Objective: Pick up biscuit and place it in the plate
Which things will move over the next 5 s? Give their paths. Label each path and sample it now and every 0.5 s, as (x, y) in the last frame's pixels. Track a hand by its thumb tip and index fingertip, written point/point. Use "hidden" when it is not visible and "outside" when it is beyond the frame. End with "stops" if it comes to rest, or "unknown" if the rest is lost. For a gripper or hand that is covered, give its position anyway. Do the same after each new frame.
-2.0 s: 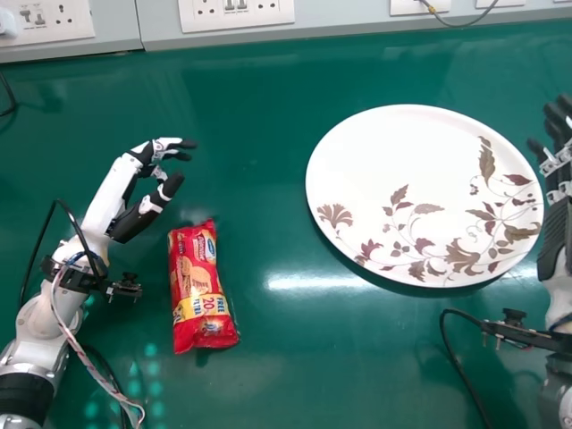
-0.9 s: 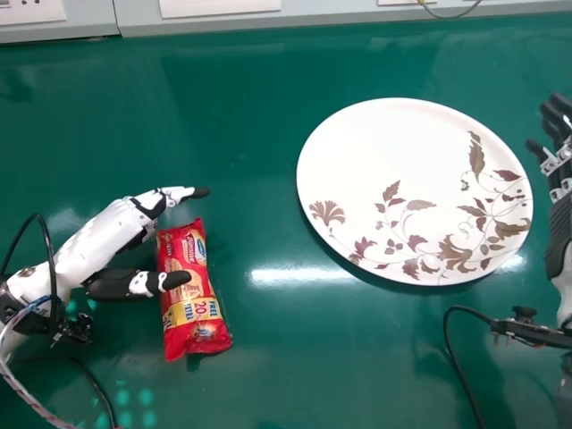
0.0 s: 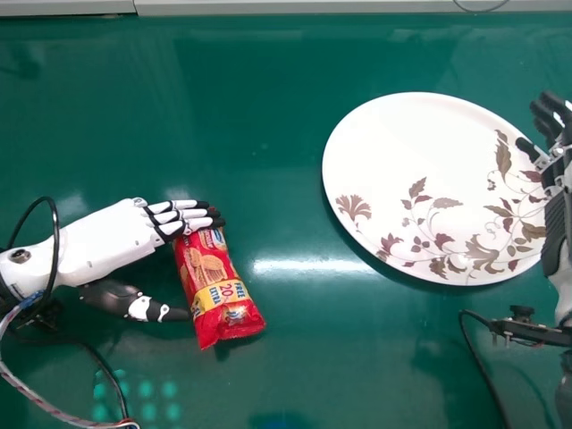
red biscuit packet: (214, 282) (217, 282) (222, 283) (226, 298) (228, 304) (228, 304) (228, 304) (229, 304) (236, 309) (247, 299) (267, 263)
left robot hand: (190, 315)/(224, 222) (188, 313)/(231, 222) (190, 312)/(242, 225) (194, 326)/(250, 243) (201, 327)/(256, 253) (205, 324)/(260, 256) (208, 331)/(259, 278) (224, 329)/(255, 285) (240, 340)/(262, 290) (258, 333)/(272, 278) (283, 295)/(289, 239)
right robot hand: (518, 141)/(533, 105) (514, 141)/(529, 105) (500, 146)/(516, 110) (495, 148)/(511, 112) (492, 148)/(507, 113) (486, 151)/(500, 115) (481, 152)/(496, 115) (485, 150)/(500, 115) (496, 144)/(511, 108) (507, 139)/(523, 102) (514, 136)/(533, 99)

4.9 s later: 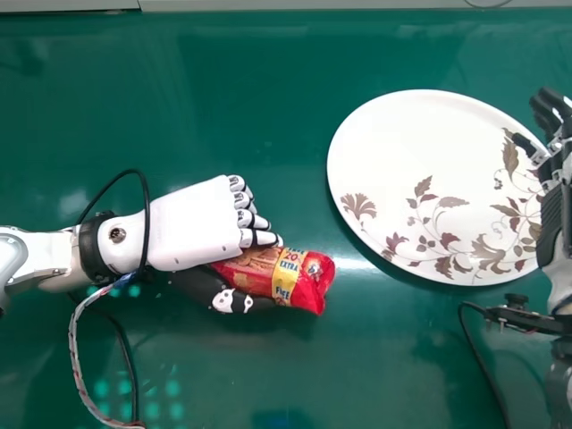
red biscuit packet: (258, 271) (304, 231) (349, 192) (394, 153) (429, 128) (433, 130) (425, 144) (438, 153) stops
left robot hand: (273, 304)/(282, 248) (321, 262)/(318, 206) (368, 220)/(355, 164) (415, 178)/(391, 122) (453, 144)/(426, 99) (459, 140)/(432, 100) (451, 153)/(428, 115) (461, 165)/(465, 92) (465, 158)/(470, 75) (402, 87)/(406, 71) (289, 45)/(307, 51)
right robot hand: (514, 137)/(533, 100) (516, 131)/(536, 93) (519, 125)/(539, 86) (521, 120)/(542, 80) (523, 117)/(544, 78) outside outside outside outside outside (563, 113)/(570, 77)

